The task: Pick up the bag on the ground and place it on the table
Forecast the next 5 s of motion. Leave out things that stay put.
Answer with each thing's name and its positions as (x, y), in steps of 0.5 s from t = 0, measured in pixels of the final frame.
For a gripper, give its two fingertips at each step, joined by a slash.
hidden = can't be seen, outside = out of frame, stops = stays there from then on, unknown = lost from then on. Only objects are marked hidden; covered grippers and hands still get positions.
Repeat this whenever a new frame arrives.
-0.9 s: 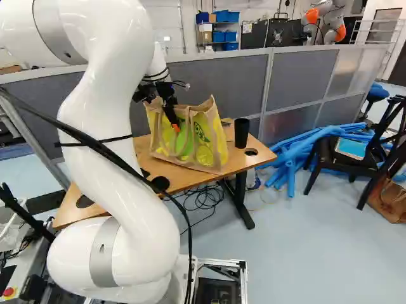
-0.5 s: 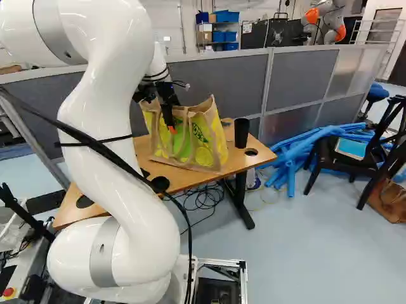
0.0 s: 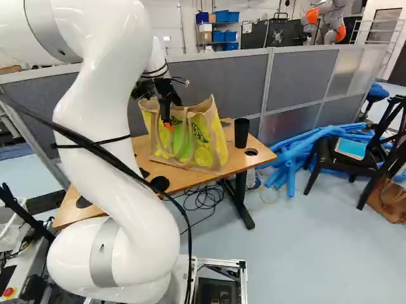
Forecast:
yellow and green tote bag: (186, 135) (186, 135) (186, 135) (186, 135) (187, 134) (189, 131) (191, 125) (192, 120) (194, 114) (196, 110) (196, 109)
black gripper with orange fingertips: (171, 130)/(184, 114) (170, 124)/(182, 108) (168, 118)/(181, 102) (167, 114)/(180, 98) stops

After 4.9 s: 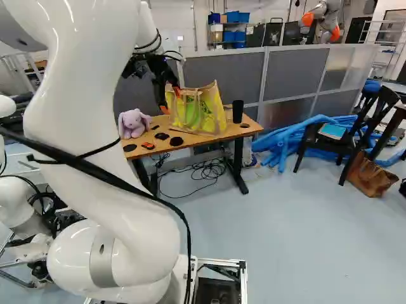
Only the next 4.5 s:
black gripper with orange fingertips: (167, 114)/(180, 98) (167, 116)/(181, 99) (167, 119)/(182, 101) (167, 122)/(184, 104) (167, 128)/(188, 108) (167, 136)/(192, 115) (166, 141)/(196, 122) (165, 147)/(200, 130) (164, 152)/(203, 139) (163, 154)/(205, 146)

